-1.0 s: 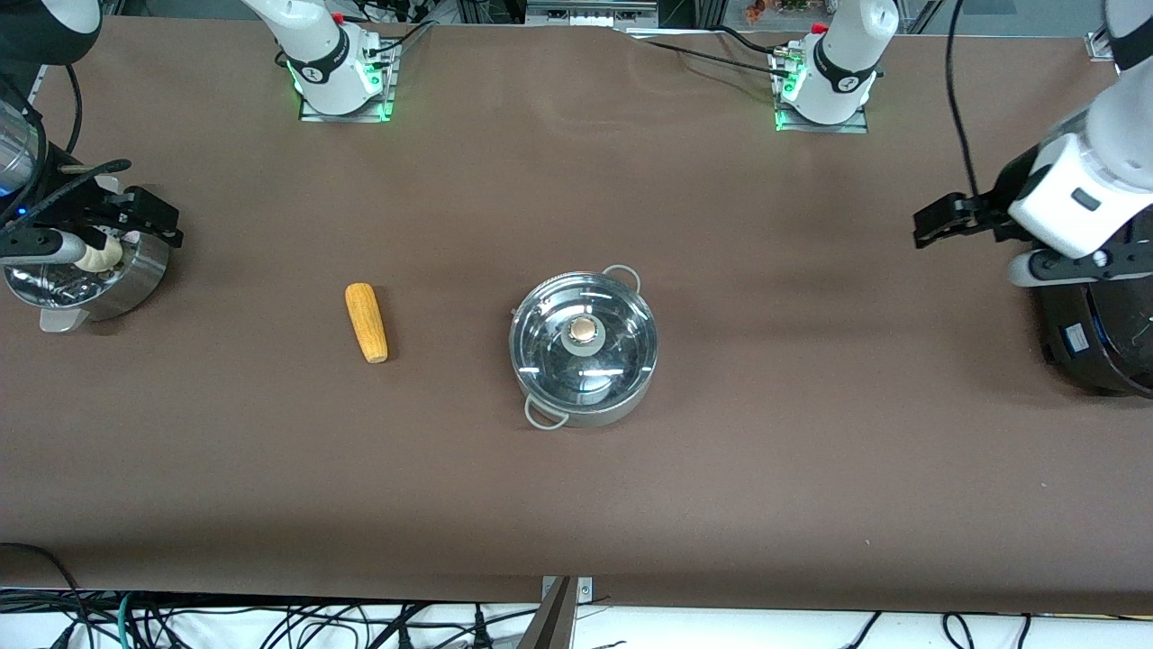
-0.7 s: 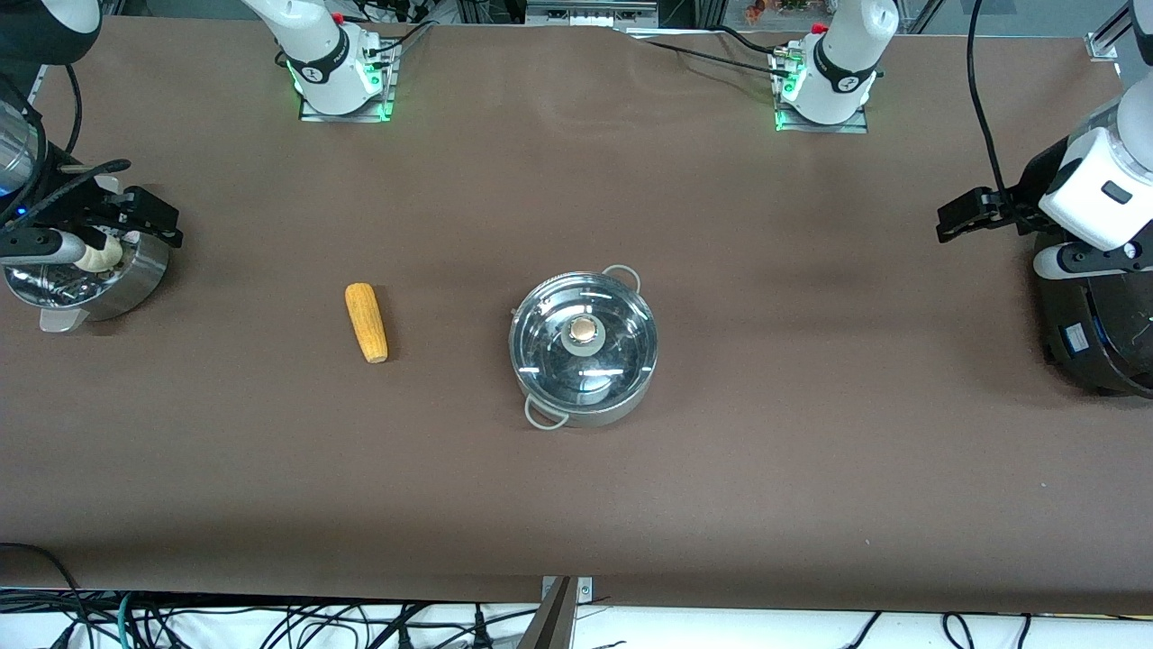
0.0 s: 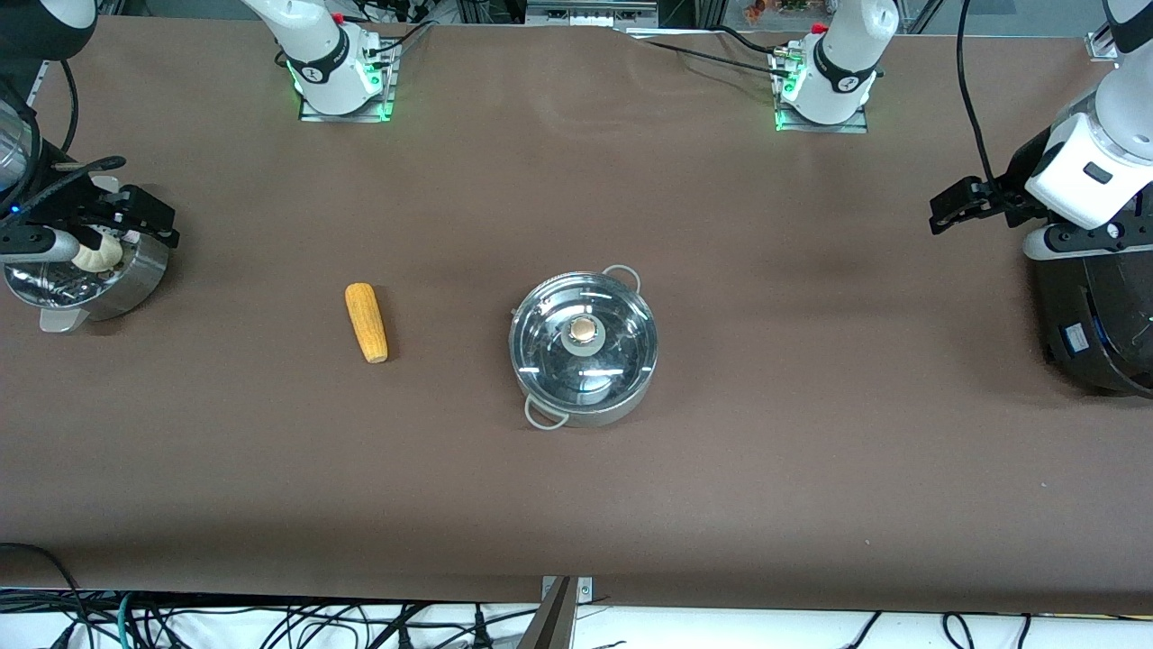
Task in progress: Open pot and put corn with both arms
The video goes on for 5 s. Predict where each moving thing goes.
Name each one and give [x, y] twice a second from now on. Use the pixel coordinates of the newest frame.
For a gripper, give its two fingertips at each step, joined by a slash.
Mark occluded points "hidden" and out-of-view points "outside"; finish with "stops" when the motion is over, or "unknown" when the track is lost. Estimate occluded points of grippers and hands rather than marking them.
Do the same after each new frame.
yellow corn cob: [366, 323] [366, 323] [366, 323] [366, 323] [366, 323] [366, 323] [366, 323] [364, 324] [357, 329] [368, 324] [395, 310]
glass pot lid with knob: [582, 337] [582, 337] [582, 337] [582, 337] [582, 337] [582, 337] [582, 337] [582, 337] [582, 337] [653, 332] [784, 322]
robot's left gripper: [935, 227]/[1005, 220] [935, 227]/[1005, 220] [937, 227]/[1007, 221] [917, 228]/[987, 224] [763, 275]/[825, 269] [582, 301]/[639, 288] [557, 333]/[610, 321] [563, 336]/[599, 327] [567, 336]/[595, 330] [588, 341]/[618, 334] [766, 324]/[799, 322]
robot's right gripper: [103, 243]/[173, 241] [103, 243]/[173, 241] [109, 238]/[179, 236] [160, 233]/[227, 226] [271, 278]/[326, 260] [316, 302]/[363, 284] [336, 321]/[379, 304] [353, 328]/[376, 319] [354, 331]/[369, 325] [323, 328]/[339, 322] [356, 307]/[374, 303]

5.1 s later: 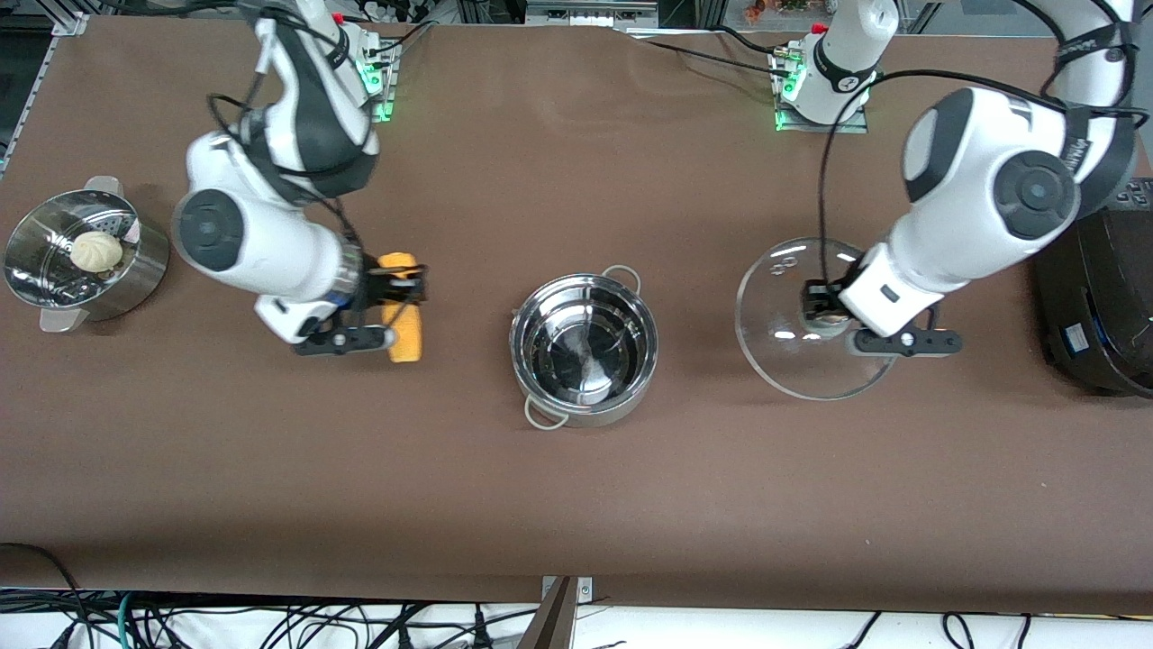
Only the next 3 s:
yellow corn cob: [402, 306] [528, 332] [573, 345] [596, 345] stops
glass pot lid with knob: [818, 319] [878, 329] [861, 329] stops
robot's left gripper: [806, 313]/[838, 314] [874, 322]/[902, 327] [851, 318]/[875, 323] [845, 316]/[876, 322] [863, 310]/[916, 323] [936, 269]/[1005, 278] [940, 259]/[1012, 262]
robot's right gripper: [395, 302]/[412, 300] [528, 325]/[545, 329] [571, 336]/[592, 341] [548, 336]/[595, 347] [423, 326]/[480, 337] [207, 315]/[272, 323] [127, 247]/[192, 251]

